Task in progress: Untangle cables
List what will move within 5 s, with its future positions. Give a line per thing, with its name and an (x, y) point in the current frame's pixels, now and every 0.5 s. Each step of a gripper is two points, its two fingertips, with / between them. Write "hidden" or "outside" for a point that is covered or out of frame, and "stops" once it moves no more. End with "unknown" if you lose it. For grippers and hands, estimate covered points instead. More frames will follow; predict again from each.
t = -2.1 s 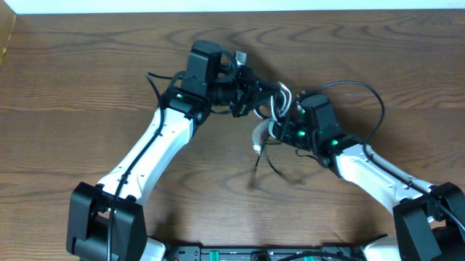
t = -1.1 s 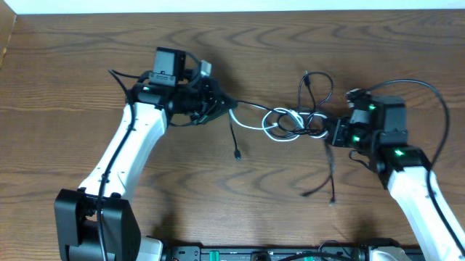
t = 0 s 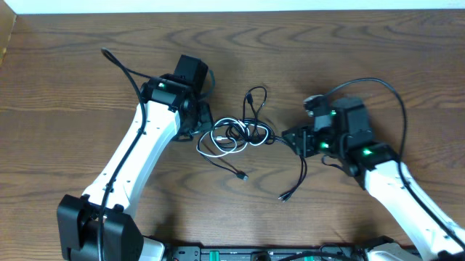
white cable: (229, 138) (229, 138) (231, 143) (231, 143) (232, 143) (232, 143) (232, 143) (233, 142) (234, 141) (242, 134) (250, 127)
robot's left gripper: (184, 130)/(206, 125) (216, 139)/(235, 133) (230, 144)/(247, 134) (242, 139)/(249, 134) (241, 136)/(252, 130) (234, 134)/(246, 127) (247, 143)/(257, 135) (245, 140)/(252, 134) (246, 141)/(248, 140) (247, 139)/(248, 138) (251, 125)/(253, 124)
robot's right gripper: (282, 133)/(294, 130) (264, 132)/(277, 130) (258, 133)/(269, 132) (261, 133)/(269, 132) (261, 133)/(269, 132) (261, 133)/(269, 132) (261, 133)/(269, 132) (261, 133)/(270, 132) (261, 133)/(270, 132) (261, 134)/(266, 136) (262, 130)/(262, 130)

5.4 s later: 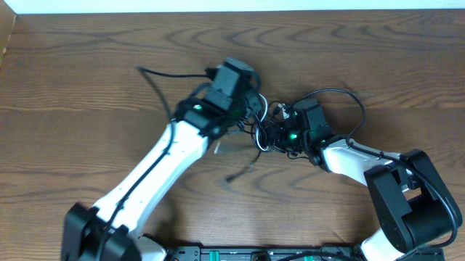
white cable: (256, 122) (246, 126) (256, 125) (260, 124) (264, 124) (267, 124) (270, 111) (245, 124) (243, 128) stops
black cable bundle: (261, 132) (256, 131) (265, 127) (267, 126) (268, 125) (270, 125) (259, 114) (241, 127) (239, 136) (236, 144) (236, 144)
robot's left gripper: (254, 100)/(255, 100) (208, 57)/(208, 57) (209, 122)/(222, 107) (245, 146)/(265, 134) (267, 140)/(271, 137) (282, 112)/(283, 112) (241, 71)/(242, 71) (220, 112)/(221, 112) (215, 141)/(235, 137) (197, 139)/(216, 138) (240, 115)/(262, 123)
robot's right gripper: (261, 137)/(261, 137) (270, 145)/(270, 145) (283, 134)/(283, 134) (289, 128)/(289, 128) (289, 128)/(289, 128) (290, 129)/(290, 129) (291, 127)/(291, 127) (286, 122)/(303, 120) (286, 129)/(302, 126) (290, 127)/(306, 125) (291, 127)/(306, 125)

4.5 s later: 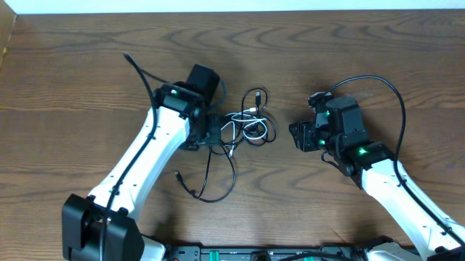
white cable: (243, 128) (243, 129) (250, 130) (238, 130) (231, 80) (213, 80) (195, 80) (219, 79) (242, 79) (267, 80) (291, 91)
black cable bundle: (236, 144) (236, 144) (240, 144) (238, 144) (235, 142) (233, 143) (231, 144) (239, 147) (247, 149) (255, 151) (267, 151)
robot's left gripper: (197, 139)/(216, 138) (240, 115)/(262, 123) (252, 117)/(254, 118) (255, 75)/(256, 75) (203, 10)/(205, 11) outside outside outside (176, 25)/(178, 25) (214, 68)/(224, 68) (255, 89)/(258, 90)
robot's right gripper: (290, 127)/(306, 125) (291, 127)/(306, 125) (289, 128)/(303, 126) (285, 127)/(299, 126) (284, 127)/(299, 127) (277, 125)/(294, 120) (246, 138)/(261, 121) (243, 127)/(257, 109) (261, 94)/(261, 94) (325, 68)/(325, 68) (318, 63)/(318, 63)

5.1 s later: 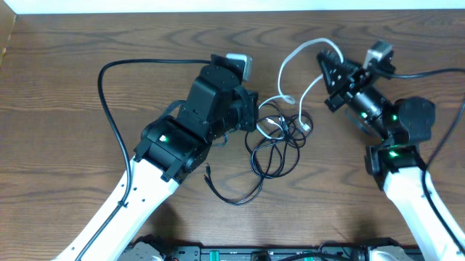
white cable: (296, 93) (327, 62) (347, 40) (348, 44) (325, 55) (308, 80) (327, 74) (380, 73) (407, 96) (409, 120) (411, 138)
black cable bundle: (269, 152) (290, 139) (317, 118) (333, 109) (334, 111) (332, 111) (332, 108) stops
robot's left gripper: (254, 95)/(258, 96) (244, 121)/(247, 121) (244, 126)/(247, 127) (243, 135)/(245, 135) stops
robot's right gripper: (320, 52)/(320, 52) (382, 13)/(382, 13) outside outside outside (314, 44)/(314, 44) (324, 30)/(324, 30) outside outside outside outside

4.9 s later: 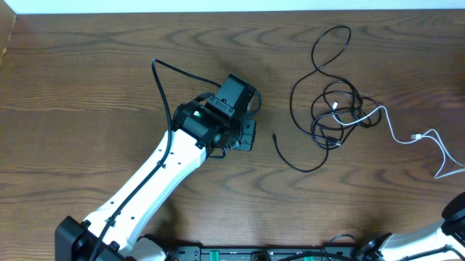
white cable: (411, 138) (411, 138) (410, 138) (410, 138) (411, 136) (421, 136) (434, 140) (440, 146) stops
black cable bundle: (333, 107) (333, 107) (333, 107) (333, 107) (335, 109) (337, 110) (337, 110) (337, 110) (322, 110) (283, 111) (253, 111)
robot's left gripper: (243, 135)/(245, 136) (240, 134)/(249, 136) (239, 134)/(250, 137) (239, 135)/(249, 137) (239, 135)/(250, 137) (239, 133)/(250, 136) (239, 133)/(251, 136) (238, 129)/(256, 133) (235, 136)/(256, 141) (210, 139)/(231, 143) (198, 134)/(219, 136)
robot's right gripper: outside (388, 77)/(412, 91) (349, 95)/(371, 109) (360, 100)/(371, 110) (369, 107)/(369, 107) (388, 85)/(388, 85) outside (435, 91)/(458, 113) (343, 100)/(367, 113) (271, 108)/(292, 111) (247, 114)/(272, 113)

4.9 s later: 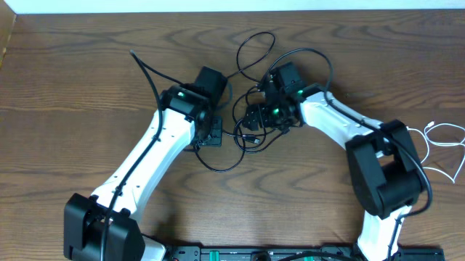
black cable bundle: (253, 111) (252, 111) (251, 110) (248, 107) (245, 101) (241, 97) (243, 94) (258, 97) (270, 101) (275, 106) (279, 112)
robot's left gripper: (194, 137)/(215, 138) (194, 128)/(214, 127) (171, 133)/(195, 127) (165, 134)/(200, 126) (165, 134)/(200, 126) (165, 134)/(200, 126) (165, 134)/(200, 126) (165, 134)/(200, 126) (165, 134)/(200, 126) (185, 119)/(218, 110) (233, 120)/(257, 109)
robot's right gripper: (245, 121)/(268, 120) (255, 99)/(269, 99) (240, 116)/(257, 119) (240, 105)/(250, 109) (239, 100)/(248, 104) (243, 89)/(243, 89) (241, 62)/(241, 62) (267, 29)/(267, 29) (269, 62)/(269, 62) (281, 98)/(281, 98) (280, 102)/(280, 102)

